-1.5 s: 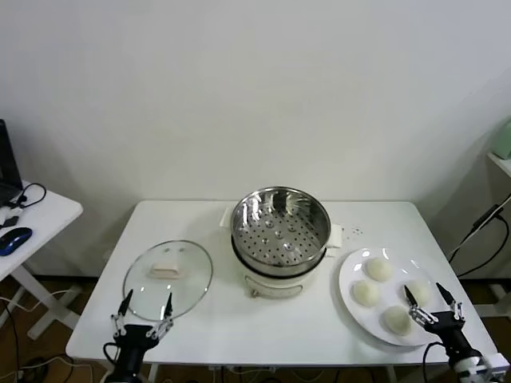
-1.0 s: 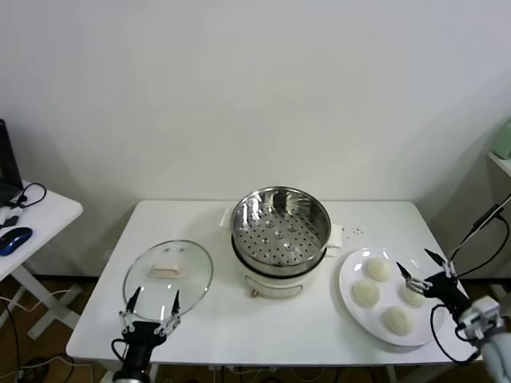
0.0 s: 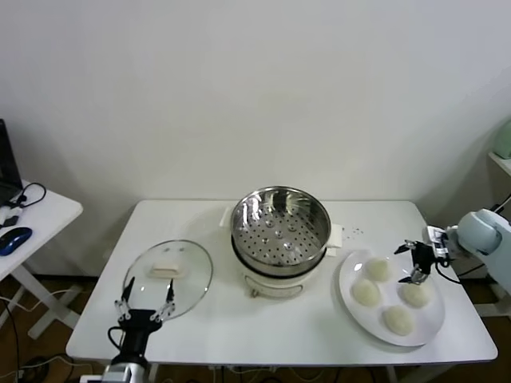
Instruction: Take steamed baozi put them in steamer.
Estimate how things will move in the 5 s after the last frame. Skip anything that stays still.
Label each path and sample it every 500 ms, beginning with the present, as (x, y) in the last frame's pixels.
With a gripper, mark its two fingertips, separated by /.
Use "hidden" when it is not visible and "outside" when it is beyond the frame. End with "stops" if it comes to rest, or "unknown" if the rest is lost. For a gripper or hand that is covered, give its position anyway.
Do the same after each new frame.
white baozi: (378, 269) (378, 269) (378, 269) (378, 265) (376, 256) (356, 205) (326, 199) (296, 206) (278, 214) stops
robot's right gripper: (395, 258)/(399, 286) (382, 258)/(388, 284) (378, 259)/(384, 284) (378, 261)/(383, 283) (373, 246)/(379, 267) (344, 186)/(356, 206) (290, 180)/(311, 194) (270, 203)/(293, 209) (266, 215)/(290, 218) (266, 217)/(293, 221) (274, 204)/(302, 210)

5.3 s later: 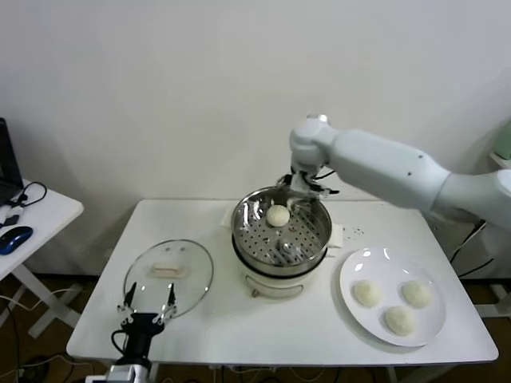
white baozi: (366, 293) (366, 293) (366, 293) (366, 293) (366, 293) (366, 293) (364, 289) (354, 251) (317, 211) (277, 215) (261, 233)
robot's left gripper: (136, 282)/(172, 283) (140, 279)/(176, 279) (137, 278)/(174, 278) (134, 284)/(171, 283) (137, 285)/(173, 285) (138, 284)/(175, 284) (138, 285)/(174, 285) (139, 282)/(176, 282) (144, 275)/(182, 275) (139, 279)/(177, 280) (136, 286)/(174, 287)
robot's right gripper: (291, 191)/(319, 203) (350, 205)/(369, 231) (374, 252)/(386, 281) (370, 277)/(381, 306) (364, 281)/(375, 309) (362, 284)/(372, 311) (362, 282)/(370, 305) (352, 238)/(359, 262) (312, 196)/(316, 219) (272, 211)/(276, 233) (259, 227)/(263, 248)

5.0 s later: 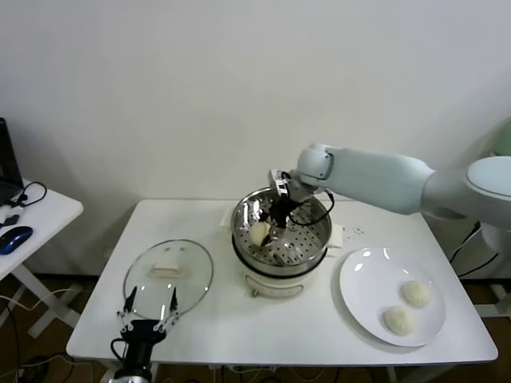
white baozi: (398, 320) (398, 320) (398, 320) (398, 320) (398, 320) (398, 320) (398, 320) (397, 318) (395, 315) (382, 263) (350, 217)
robot's right gripper: (260, 227)/(263, 248) (258, 230)/(262, 253) (266, 222)/(271, 248) (315, 212)/(326, 239) (370, 252)/(383, 282) (396, 291)/(410, 323) (400, 304)/(413, 336) (395, 309)/(407, 340) (393, 307)/(403, 333) (376, 256)/(389, 281) (338, 205)/(364, 221)

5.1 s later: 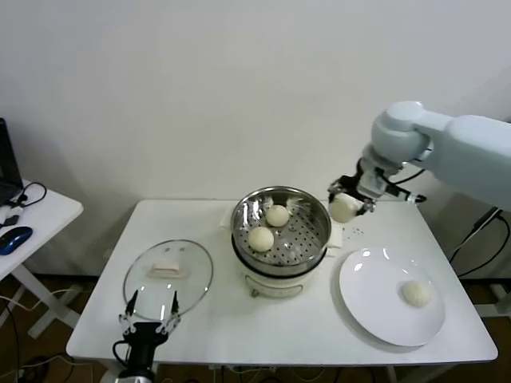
white baozi: (343, 209) (299, 224) (291, 242) (289, 251) stops
robot's left gripper: (138, 290)/(175, 290) (132, 291)/(170, 290) (133, 287)/(170, 287) (134, 288)/(171, 288) (135, 287)/(172, 287) (135, 284)/(172, 283) (139, 276)/(176, 277) (139, 277)/(176, 278) (138, 280)/(176, 280) stops
robot's right gripper: (328, 204)/(355, 217) (285, 224)/(312, 227) (275, 247)/(301, 246) (276, 255)/(302, 253) (274, 255)/(305, 253) (280, 234)/(312, 235) (328, 217)/(355, 238) (384, 242)/(400, 271) (414, 272)/(428, 302) (417, 279)/(430, 308) (412, 282)/(424, 310)

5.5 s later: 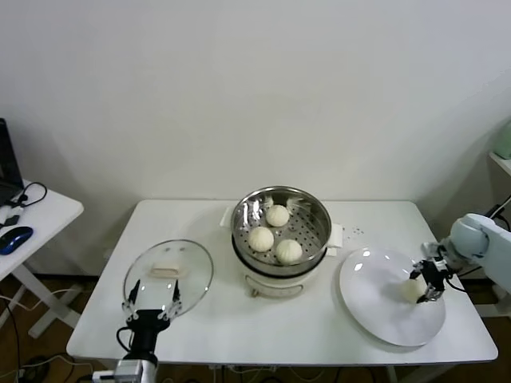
white baozi: (414, 290) (376, 255) (339, 219) (309, 205) (308, 221) (309, 226) stops
robot's left gripper: (139, 280)/(176, 280) (140, 276)/(177, 276) (145, 274)/(182, 274) (144, 272)/(182, 272) (143, 274)/(180, 274) (144, 273)/(181, 273) (145, 272)/(182, 272) (145, 268)/(182, 268) (138, 260)/(177, 261) (138, 258)/(178, 260) (136, 253)/(176, 256)
robot's right gripper: (411, 284)/(419, 305) (389, 239)/(392, 260) (342, 192)/(343, 211) (310, 198)/(311, 217) (307, 216)/(311, 234) (309, 221)/(313, 240) (307, 214)/(312, 238) (304, 195)/(307, 220) (317, 184)/(312, 211) (325, 182)/(310, 208) (349, 191)/(323, 207)

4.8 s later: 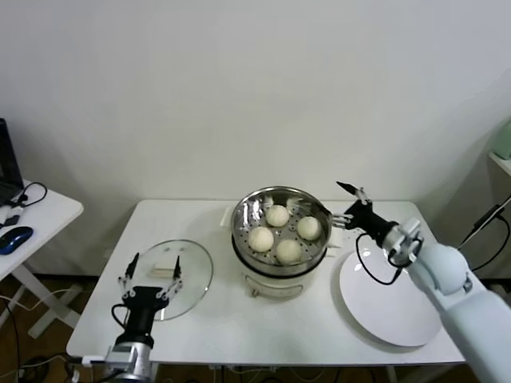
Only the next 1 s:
robot's right gripper: (333, 183)/(311, 205) (372, 213)/(342, 222) (381, 252)/(349, 256)

